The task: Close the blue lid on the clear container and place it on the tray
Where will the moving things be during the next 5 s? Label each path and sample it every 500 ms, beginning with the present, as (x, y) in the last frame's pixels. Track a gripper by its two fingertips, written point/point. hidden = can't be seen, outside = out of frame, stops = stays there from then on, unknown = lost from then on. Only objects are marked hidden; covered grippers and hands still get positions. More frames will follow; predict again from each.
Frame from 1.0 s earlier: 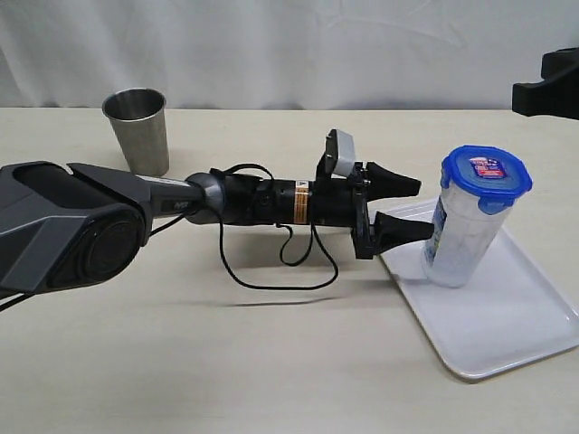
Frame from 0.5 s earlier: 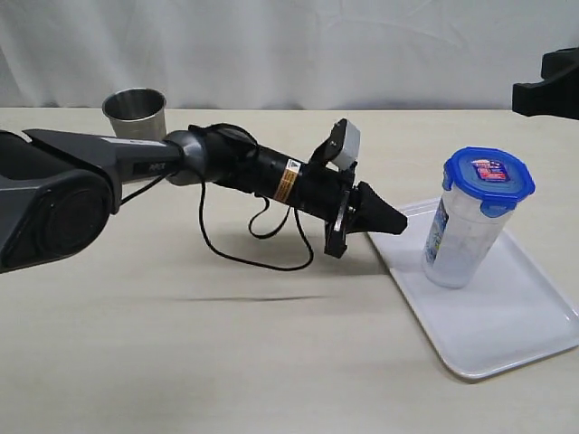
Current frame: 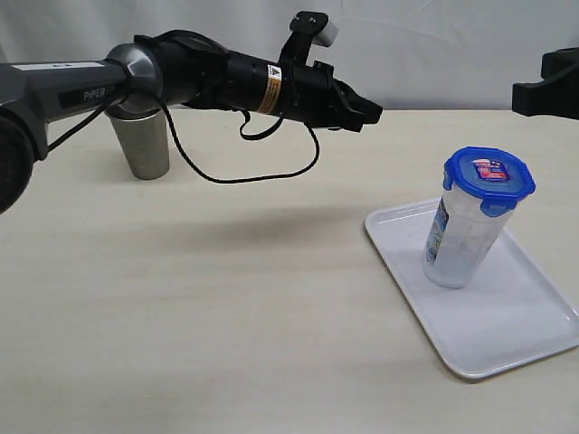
robot's left gripper: (382, 113)/(383, 114) (286, 114)/(288, 114) (219, 67)/(222, 68) (127, 40)/(131, 41) outside outside outside outside outside outside outside

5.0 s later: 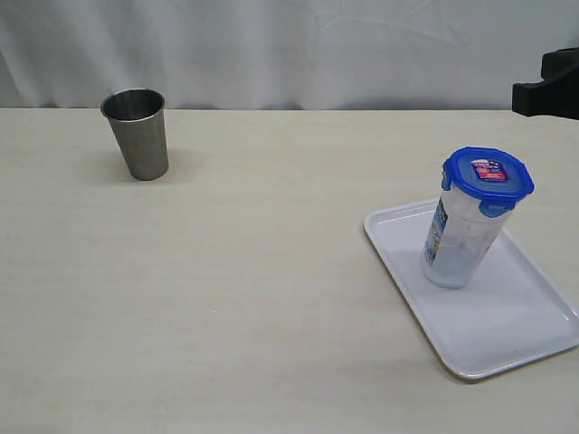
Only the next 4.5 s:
robot's right gripper: (543, 66)/(548, 65) (543, 66)/(548, 65) (543, 66)/(548, 65) outside outside outside outside outside stops

